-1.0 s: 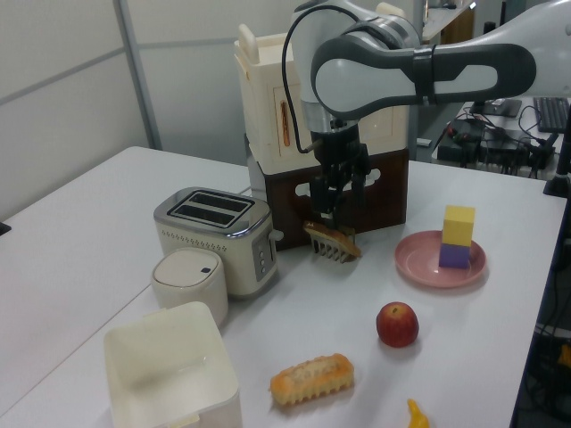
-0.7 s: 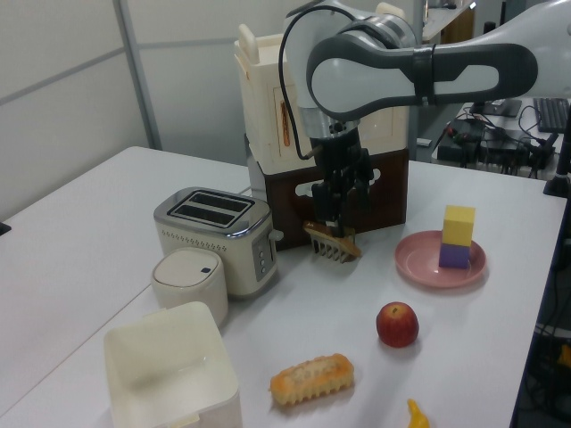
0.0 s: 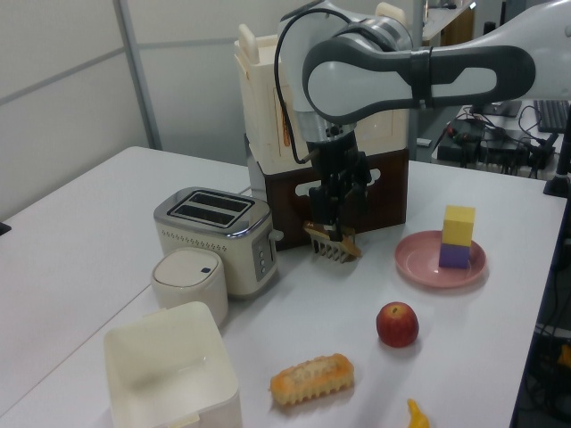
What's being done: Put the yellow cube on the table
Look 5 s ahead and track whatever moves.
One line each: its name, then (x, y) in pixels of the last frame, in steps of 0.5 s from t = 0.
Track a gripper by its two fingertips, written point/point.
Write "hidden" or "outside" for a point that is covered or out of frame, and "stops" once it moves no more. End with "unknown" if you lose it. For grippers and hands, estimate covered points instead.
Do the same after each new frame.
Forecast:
gripper: (362, 213)/(338, 240) (361, 220)/(337, 246) (355, 226)/(340, 253) (345, 229)/(352, 251) (344, 229)/(354, 251) (355, 229)/(334, 253) (365, 217)/(339, 241) (416, 174)/(400, 193) (451, 174)/(440, 194) (462, 194)/(461, 214) (466, 204)/(468, 225)

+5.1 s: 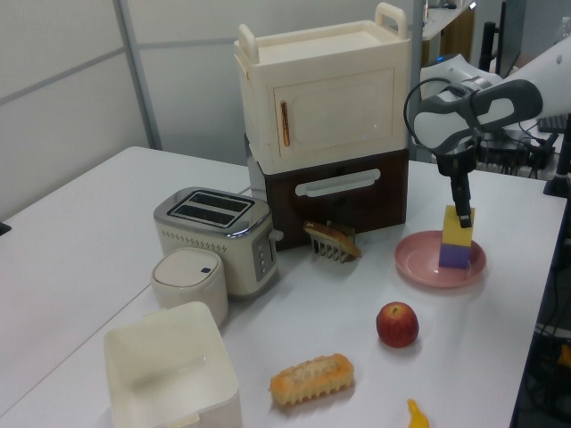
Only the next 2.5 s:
yellow cube: (458, 226) (445, 213) (389, 240) (335, 293) (317, 320) (316, 325)
gripper: (465, 206)/(467, 227) (462, 205)/(463, 218) (394, 222)/(390, 236) (342, 289)/(330, 306) (330, 299)/(304, 327) (344, 250)/(315, 278)

